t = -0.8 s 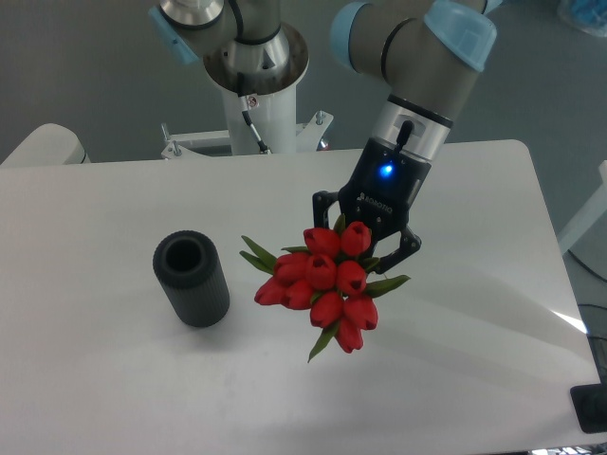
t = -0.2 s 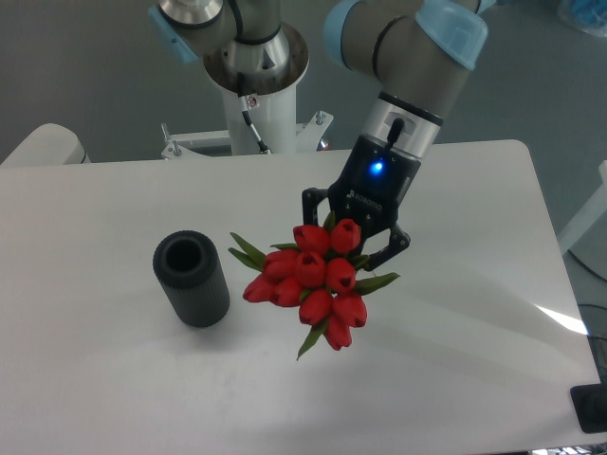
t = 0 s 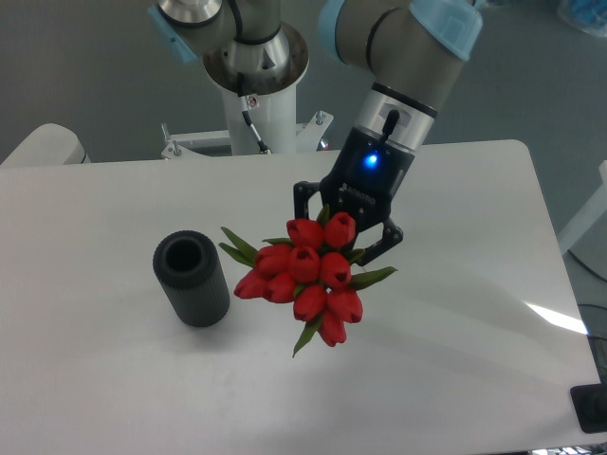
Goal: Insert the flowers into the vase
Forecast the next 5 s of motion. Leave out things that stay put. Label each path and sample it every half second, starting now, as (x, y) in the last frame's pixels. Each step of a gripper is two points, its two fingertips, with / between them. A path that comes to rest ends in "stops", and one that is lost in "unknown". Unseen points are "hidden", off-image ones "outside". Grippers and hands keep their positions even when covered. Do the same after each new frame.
red tulip bouquet: (307, 276) (249, 278) (194, 268) (123, 253) (96, 224) (79, 203) (74, 206) (75, 220) (81, 232) (90, 240) (109, 246)
gripper: (327, 285)/(304, 274) (267, 287)/(243, 274) (225, 279)/(201, 265) (162, 276)/(139, 259) (124, 258)/(104, 240) (108, 226)/(90, 207) (104, 232)/(87, 215) (105, 246)/(89, 228) (111, 255)/(95, 237) (120, 260)/(104, 243) (133, 263)/(118, 246)

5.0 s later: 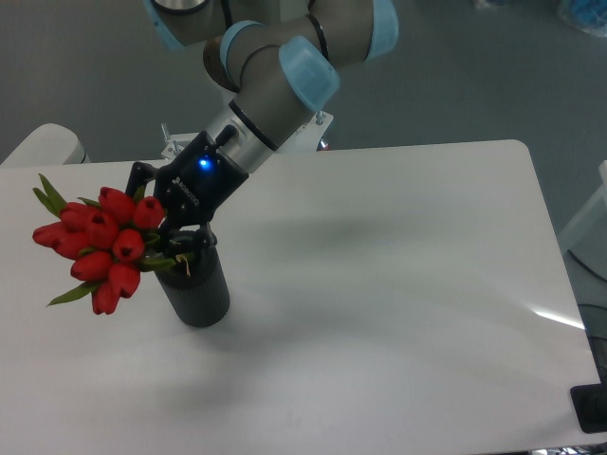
red tulip bouquet: (109, 246) (118, 255) (122, 254) (127, 251) (132, 247) (154, 254) (170, 254) (178, 252) stops
gripper: (133, 263)/(118, 246) (141, 274)/(127, 257) (143, 271)/(130, 254) (145, 269)/(132, 252) (152, 268)/(139, 249) (165, 273)/(143, 243) (194, 278)/(162, 237) (217, 272)/(183, 232) (252, 270)/(215, 235) (378, 286)/(326, 258) (469, 289)/(410, 265)

